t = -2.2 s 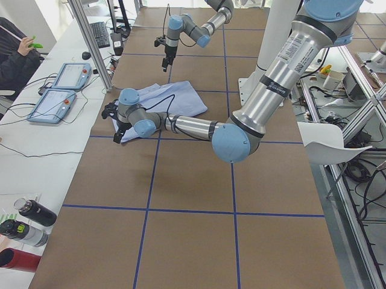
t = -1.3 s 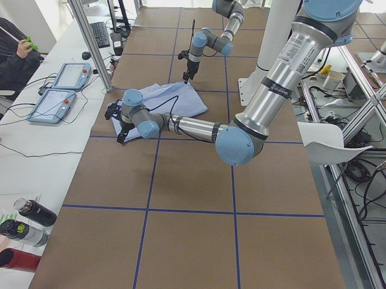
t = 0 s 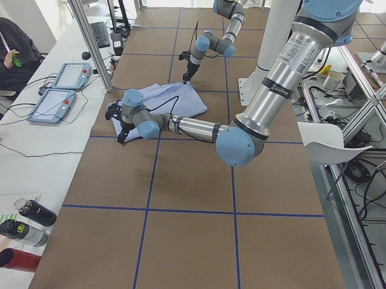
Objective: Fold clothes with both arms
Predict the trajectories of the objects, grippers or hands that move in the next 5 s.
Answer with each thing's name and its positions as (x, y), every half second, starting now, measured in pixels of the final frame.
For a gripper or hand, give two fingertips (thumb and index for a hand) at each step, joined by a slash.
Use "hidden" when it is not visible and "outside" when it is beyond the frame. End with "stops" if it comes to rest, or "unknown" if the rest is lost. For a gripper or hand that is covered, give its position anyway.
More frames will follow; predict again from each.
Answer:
light blue shirt: (159, 108) (159, 108) (159, 108) (162, 107) (167, 104) (173, 101) stops
reacher stick with green handle: (5, 43) (3, 51) (1, 58) (2, 59) (5, 52) (9, 45) (8, 33) (5, 19) (3, 12) hidden hidden
person's hand: (13, 58)/(19, 52) (9, 59)/(13, 55) (5, 61)/(7, 58) (6, 63)/(7, 62) (12, 65)/(14, 67) (19, 67)/(21, 72) outside outside outside outside outside
robot's left gripper: (122, 142)/(130, 129) (122, 142)/(130, 129) (122, 141)/(130, 129) (124, 139)/(132, 127) (145, 126)/(150, 112) (196, 107)/(196, 93) (223, 105)/(219, 93) (228, 105)/(222, 95) (225, 106)/(221, 98) (223, 109)/(219, 102) (222, 109)/(219, 103)
robot's right gripper: (184, 83)/(188, 80) (185, 84)/(188, 81) (186, 83)/(187, 82) (188, 80)/(188, 80) (201, 74)/(201, 74) (209, 72)/(209, 71) stops

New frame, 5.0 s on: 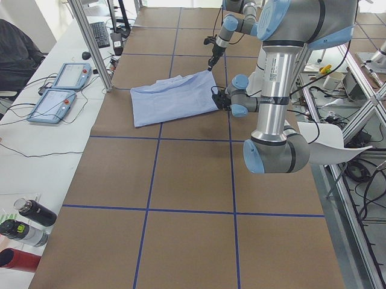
light blue shirt: (174, 100) (174, 100) (177, 98) (183, 94) (193, 89) (192, 89) (189, 91) (184, 93) (180, 93) (176, 93) (175, 93)
reacher stick with green handle: hidden (1, 6) (3, 12) (6, 21) (10, 30) (11, 31) (12, 31) (11, 30) (10, 27) (8, 23) (8, 24)
robot's left gripper: (222, 108)/(219, 103) (222, 108)/(219, 103) (221, 106)/(220, 103) (223, 97)/(223, 97) (230, 81)/(230, 81) (227, 73)/(227, 73) (201, 77)/(201, 77) (178, 89)/(178, 89) (165, 98)/(165, 98) (158, 103)/(158, 103) (153, 104)/(153, 101)
robot's right gripper: (209, 70)/(209, 70) (209, 70)/(209, 70) (209, 70)/(209, 70) (211, 67)/(211, 67) (226, 55)/(226, 55) (222, 51)/(222, 51) (200, 55)/(200, 55) (180, 67)/(180, 67) (170, 76)/(170, 75) (166, 74)/(166, 74) (163, 72)/(165, 70)

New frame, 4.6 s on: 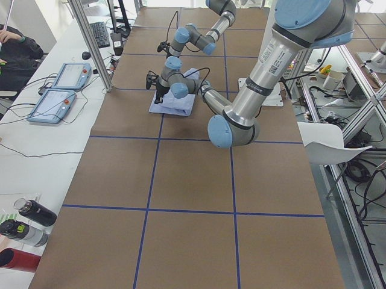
reacher stick with green handle: (7, 22) (9, 25) (9, 27) (8, 29) (8, 29) (8, 28) (8, 28) (8, 28) (9, 29) (9, 29) (12, 30)
person's hand: (2, 31)/(0, 37) (3, 31)/(0, 37) (3, 31)/(0, 36) (3, 31)/(0, 36) (3, 31)/(0, 36) (3, 30)/(0, 36) (3, 30)/(0, 36) (4, 30)/(0, 35) (5, 29)/(1, 35) (6, 28)/(2, 34) (10, 28)/(9, 33)
robot's left gripper: (156, 103)/(156, 103) (152, 104)/(152, 100) (144, 112)/(150, 100) (134, 140)/(146, 128) (145, 187)/(155, 169) (167, 212)/(175, 192) (173, 216)/(180, 195) stops
robot's right gripper: (166, 73)/(166, 73) (162, 71)/(165, 68) (157, 58)/(161, 51) (163, 32)/(162, 26) (178, 13)/(175, 8) (192, 3)/outside (197, 3)/outside stops

